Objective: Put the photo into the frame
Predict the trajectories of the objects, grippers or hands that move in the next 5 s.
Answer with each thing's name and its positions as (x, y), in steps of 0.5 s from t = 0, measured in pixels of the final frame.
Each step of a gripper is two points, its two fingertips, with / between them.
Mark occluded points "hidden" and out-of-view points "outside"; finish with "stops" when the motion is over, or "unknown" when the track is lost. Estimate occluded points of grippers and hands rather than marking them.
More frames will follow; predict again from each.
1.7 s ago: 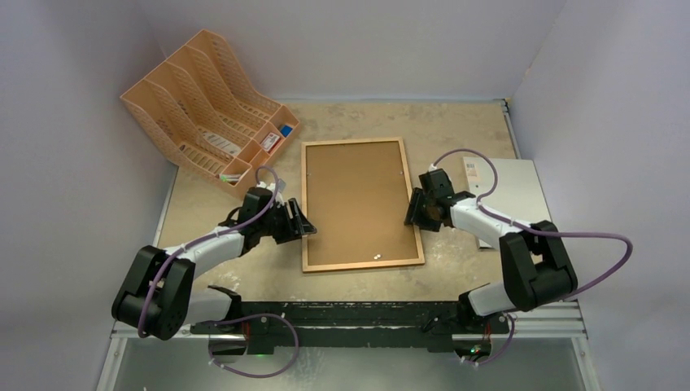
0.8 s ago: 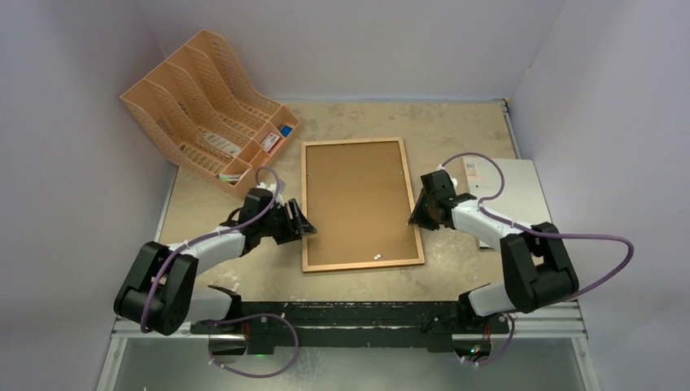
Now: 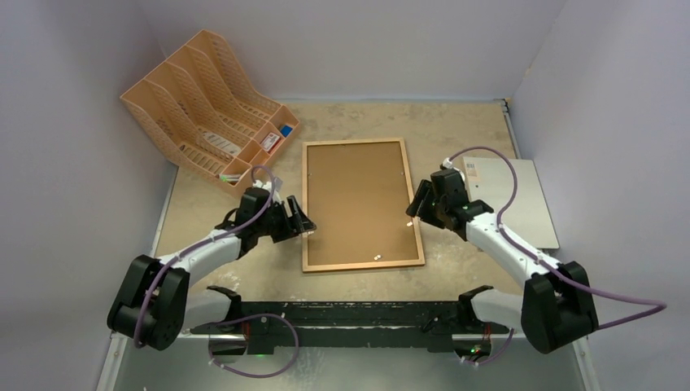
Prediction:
robot's left gripper: (298, 232)/(315, 226) (302, 244)/(312, 240) (308, 238)/(314, 236) (292, 234)/(308, 229) (310, 278)/(327, 278) (318, 266)/(335, 262) (317, 249)/(332, 241) (301, 234)/(316, 223) (296, 230)/(308, 221) (298, 234)/(309, 225) (301, 241)/(308, 236)
robot's right gripper: (407, 211)/(424, 217) (385, 239)/(389, 239) (379, 244)/(382, 244) (401, 184)/(424, 191) (412, 189)/(435, 198) (413, 202)/(420, 205) (415, 213)/(418, 215) (387, 221)/(391, 222) (389, 220)/(403, 224) (353, 223)/(359, 222) (328, 238)/(331, 237)

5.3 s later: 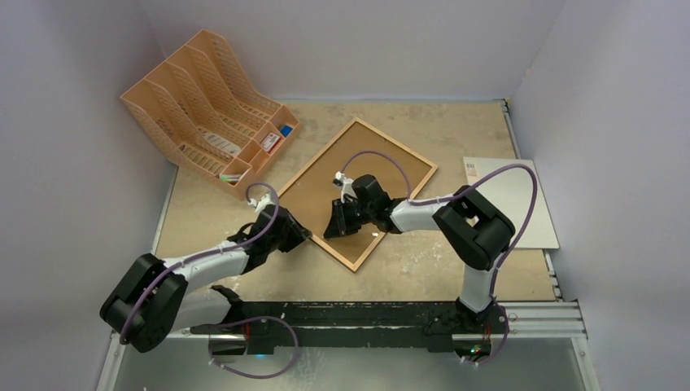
wooden picture frame: (357, 192) (357, 192) (357, 192) (357, 192) (356, 192) (353, 191) (349, 189) (350, 190) (356, 197) (365, 213) (377, 225)
robot's left gripper: (303, 240)/(309, 236) (304, 240)/(309, 236) (304, 239)/(310, 235) (290, 238)/(303, 233) (301, 190)/(322, 188) (303, 160)/(324, 160) (301, 159)/(321, 160) (298, 156)/(318, 158) (307, 166)/(320, 167) (313, 203)/(320, 202) (306, 225)/(321, 224)
robot's right gripper: (324, 235)/(326, 235) (322, 237)/(323, 237) (320, 238)/(322, 237) (341, 210)/(347, 210) (380, 196)/(399, 200) (381, 212)/(401, 217) (378, 212)/(393, 215) (385, 213)/(393, 215) (404, 214)/(412, 216) (402, 206)/(417, 211) (358, 193)/(373, 195)

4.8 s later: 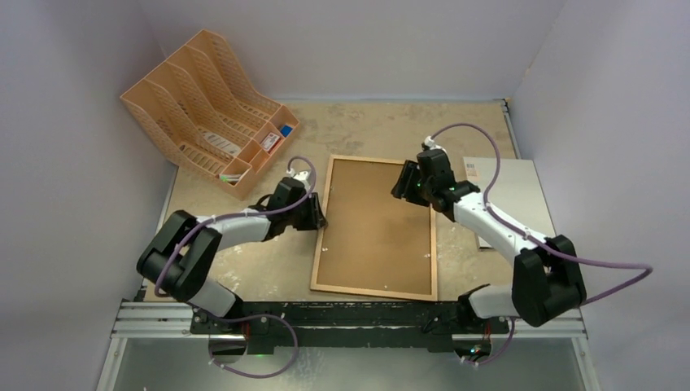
wooden picture frame: (377, 225) (377, 226) (377, 226) (376, 226) (366, 219) (360, 213) (359, 208) (349, 198) (329, 186) (309, 172) (295, 163)
robot's left gripper: (319, 223)/(326, 222) (293, 227)/(310, 223) (279, 240)/(295, 233) (279, 240)/(295, 231) (301, 241)/(317, 233) (317, 235)/(324, 229) (320, 230)/(324, 227) (312, 213)/(318, 211) (298, 174)/(306, 175) (283, 149)/(292, 152) (280, 152)/(289, 155)
robot's right gripper: (392, 192)/(407, 196) (323, 204)/(339, 204) (315, 219)/(330, 218) (322, 218)/(325, 218) (313, 217)/(314, 217) (305, 206)/(306, 206) (302, 199)/(313, 198) (314, 158)/(334, 159) (338, 150)/(369, 153) (337, 152)/(365, 156) (329, 154)/(355, 160)

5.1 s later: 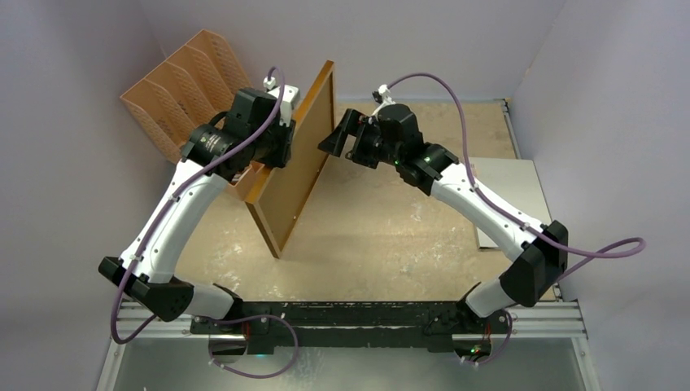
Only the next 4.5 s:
wooden picture frame: (295, 163) (307, 163) (322, 165) (337, 175) (342, 185) (344, 196) stops
robot's left gripper: (282, 152)/(290, 155) (288, 147)/(304, 152) (297, 146)/(319, 157) (296, 145)/(321, 152) (296, 177)/(319, 172) (278, 206)/(302, 198) (275, 214)/(298, 206) (263, 179)/(289, 173) (226, 171)/(257, 166) (179, 175)/(219, 168)
robot's right gripper: (320, 145)/(345, 154) (301, 129)/(323, 141) (311, 131)/(331, 143) (355, 152)/(363, 157) (385, 170)/(391, 173) (388, 187)/(397, 193) (399, 182)/(408, 188) (422, 160)/(435, 168) (477, 141)/(502, 159) (522, 146)/(552, 169)

